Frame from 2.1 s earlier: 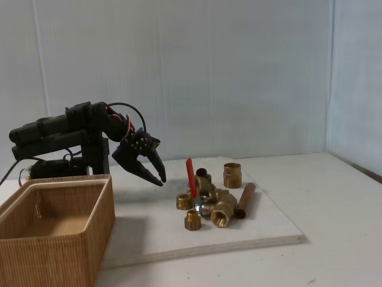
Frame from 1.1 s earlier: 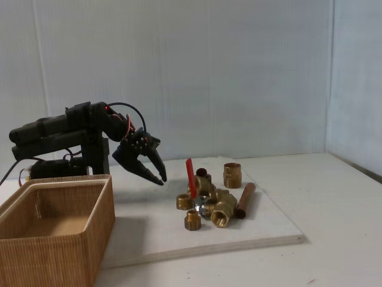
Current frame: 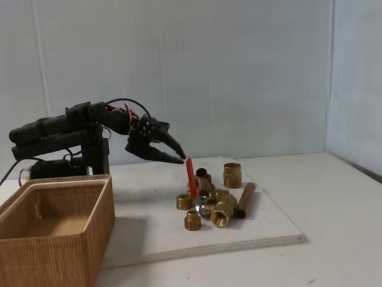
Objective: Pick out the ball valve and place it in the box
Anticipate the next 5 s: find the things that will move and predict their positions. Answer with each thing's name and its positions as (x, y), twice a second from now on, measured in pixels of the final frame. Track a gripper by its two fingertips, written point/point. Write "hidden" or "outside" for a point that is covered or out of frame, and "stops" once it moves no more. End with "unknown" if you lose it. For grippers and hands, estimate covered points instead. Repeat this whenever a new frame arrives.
gripper: (185, 161)/(185, 161) (180, 95)/(180, 95) (186, 108)/(186, 108) (193, 129)/(193, 129) (193, 131)/(193, 131) (191, 148)/(191, 148) (199, 177)/(199, 177) (203, 186)/(203, 186) (196, 190)/(199, 191) (196, 191)/(208, 195) (193, 197)/(205, 200)

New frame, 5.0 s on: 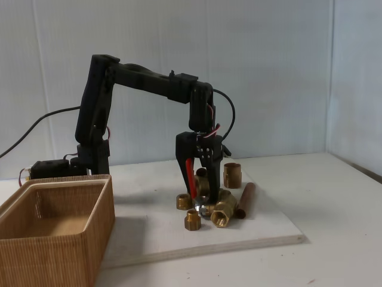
brass ball valve with red handle: (214, 204) (214, 204) (213, 204) (213, 204) (212, 204) (211, 204) (211, 205) (210, 205) (210, 205) (210, 206) (204, 203)
gripper: (193, 197)/(205, 200) (203, 189)/(215, 192) (212, 192)/(225, 193) (213, 204)/(226, 206) (211, 204)/(225, 206) (209, 203)/(226, 206) (208, 202)/(247, 210) (205, 211)/(244, 219) (203, 212)/(239, 222) (205, 214)/(225, 218) (204, 213)/(224, 218)

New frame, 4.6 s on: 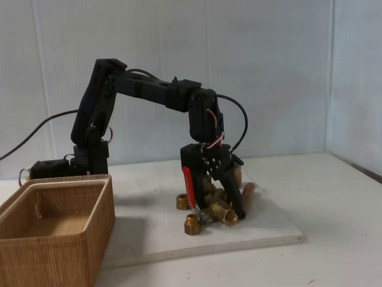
brass ball valve with red handle: (209, 206) (203, 203) (199, 201) (199, 201) (199, 201) (199, 201) (199, 201) (199, 201) (199, 201) (191, 203) (186, 204)
short threaded brass bushing: (184, 202) (176, 200) (171, 200) stops
gripper: (205, 214)/(225, 218) (204, 208)/(222, 212) (195, 190)/(203, 193) (194, 191)/(202, 194) (196, 190)/(216, 192) (189, 187)/(221, 192) (185, 191)/(216, 197) (184, 195)/(216, 201) (185, 206)/(216, 212) (185, 208)/(200, 210) (185, 208)/(197, 210)

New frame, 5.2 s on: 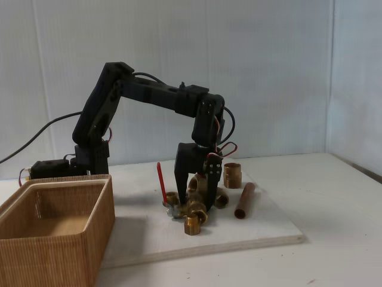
brass ball valve with red handle: (186, 204) (184, 201) (182, 200) (178, 208) stops
small brass hex adapter: (192, 225) (192, 225) (189, 229) (181, 235) stops
gripper: (185, 208)/(197, 210) (185, 208)/(195, 210) (188, 196)/(197, 197) (190, 194)/(194, 195) (211, 177)/(215, 176) (206, 180)/(218, 179) (196, 188)/(220, 187) (175, 179)/(198, 178) (168, 188)/(190, 189) (171, 203)/(193, 205) (175, 205)/(197, 206)

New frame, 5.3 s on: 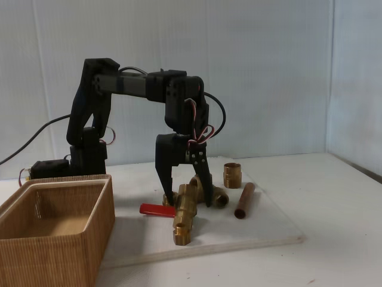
brass ball valve with red handle: (178, 208) (178, 208) (178, 208) (177, 208) (175, 208) (167, 207) (174, 197) (183, 184) (195, 157) (176, 117) (138, 98)
gripper: (174, 206)/(196, 208) (169, 216)/(192, 219) (170, 217)/(192, 219) (171, 216)/(193, 219) (171, 215)/(183, 217) (163, 211)/(174, 213) (166, 203)/(177, 205) (179, 192)/(191, 193) (192, 166)/(203, 165) (180, 115)/(191, 110) (145, 98)/(154, 91)

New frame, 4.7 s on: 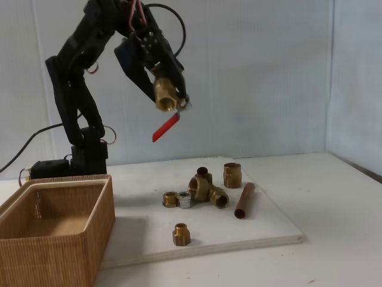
brass ball valve with red handle: (169, 100) (118, 96) (71, 95) (41, 114) (37, 145) (39, 169) (43, 189) (46, 199) (48, 207) (49, 209) (64, 221)
gripper: (168, 108)/(177, 103) (125, 98)/(133, 91) (70, 103)/(76, 96) (43, 120)/(50, 115) (38, 150)/(45, 147) (39, 175)/(46, 174) (44, 192)/(50, 193) (46, 211)/(53, 212) (47, 218)/(54, 218) (49, 214)/(56, 215) (48, 213)/(63, 214)

